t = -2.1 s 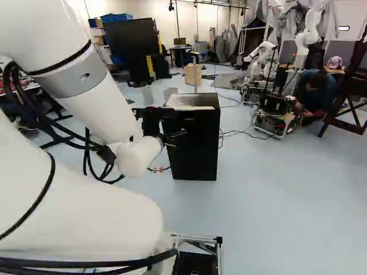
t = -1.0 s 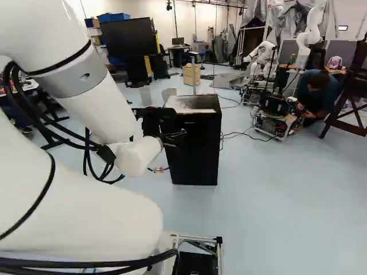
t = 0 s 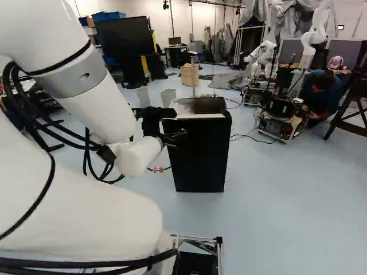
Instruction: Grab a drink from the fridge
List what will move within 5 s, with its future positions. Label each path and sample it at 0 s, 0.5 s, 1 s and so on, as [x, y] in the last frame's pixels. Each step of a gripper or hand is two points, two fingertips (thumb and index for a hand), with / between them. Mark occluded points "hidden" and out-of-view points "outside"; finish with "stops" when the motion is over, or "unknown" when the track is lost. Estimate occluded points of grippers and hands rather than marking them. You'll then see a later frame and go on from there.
black fridge door: [198, 154] [204, 155] [210, 155] stops
robot's right gripper: [158, 130]/[184, 130] [158, 130]/[184, 130] [158, 130]/[184, 130] [156, 129]/[182, 130] [158, 127]/[183, 131] [163, 128]/[185, 135] [168, 130]/[188, 139] [168, 131]/[186, 140] [161, 128]/[179, 137] [157, 125]/[174, 133] [159, 121]/[175, 130]

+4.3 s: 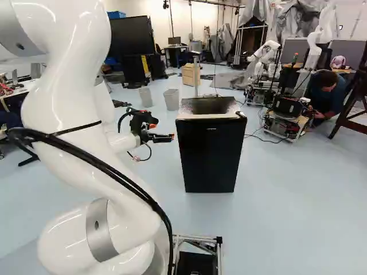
robot's right gripper: [158, 126]/[176, 134] [158, 122]/[174, 131] [163, 119]/[178, 130] [166, 119]/[180, 130] [169, 119]/[183, 130] [171, 119]/[185, 131] [173, 122]/[186, 134] [175, 123]/[189, 135] [178, 125]/[192, 137] [177, 127]/[191, 139] [169, 127]/[184, 138]

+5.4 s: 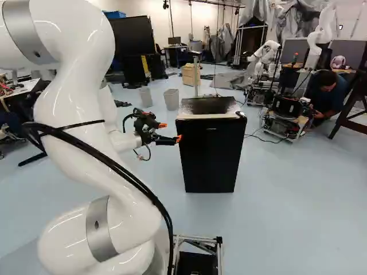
hand on the left: [311, 106]/[310, 108] [311, 106]/[310, 108] outside outside outside outside outside outside outside outside [293, 95]/[290, 96]
robot's right gripper: [168, 126]/[183, 137] [167, 126]/[181, 136] [168, 123]/[182, 133] [171, 122]/[184, 132] [175, 121]/[187, 132] [177, 121]/[190, 132] [179, 122]/[191, 133] [180, 124]/[192, 135] [178, 126]/[191, 137] [171, 127]/[185, 137] [167, 124]/[181, 134]

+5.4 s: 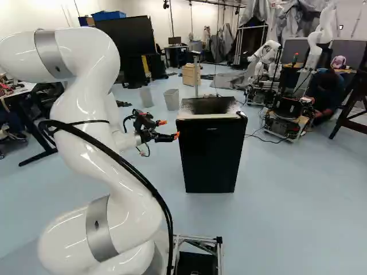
black fridge door: [210, 155] [210, 155] [210, 155] [210, 155] [210, 155] [210, 155] [210, 155] [210, 155] [211, 158] [211, 161] [213, 163]
hand on the left: [309, 100]/[305, 98] [310, 106]/[308, 107] outside outside outside outside outside outside outside outside outside
robot's right gripper: [168, 123]/[181, 133] [170, 122]/[182, 133] [172, 122]/[184, 133] [174, 122]/[185, 133] [175, 123]/[186, 135] [176, 123]/[187, 134] [178, 123]/[189, 134] [179, 124]/[191, 135] [179, 126]/[190, 138] [178, 130]/[190, 142] [178, 135]/[191, 146]

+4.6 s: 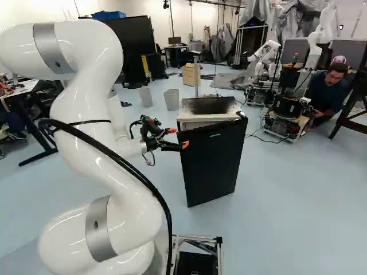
black fridge door: [212, 162] [213, 164] [214, 166] [217, 168] [221, 171] [225, 173] [230, 175] [235, 176] [241, 177] [249, 179] [256, 179]
robot's right gripper: [178, 131]/[190, 143] [179, 136]/[192, 147] [185, 141]/[199, 153] [193, 147]/[206, 161] [201, 153]/[215, 170] [210, 160]/[224, 179] [223, 166]/[235, 189] [234, 167]/[243, 193] [247, 166]/[253, 195] [263, 166]/[265, 195] [278, 166]/[278, 196]

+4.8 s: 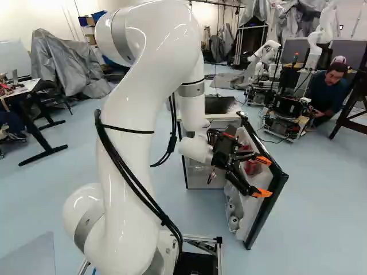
black fridge door: [254, 179] [259, 179] [262, 179] stops
robot's right gripper: [272, 166]/[273, 196] [286, 166]/[284, 196] [280, 166]/[282, 197] [262, 158]/[275, 185] [240, 151]/[258, 172] [221, 145]/[243, 159] [211, 138]/[233, 148] [205, 136]/[226, 142] [197, 135]/[218, 138] [191, 136]/[211, 136] [195, 136]/[213, 137]

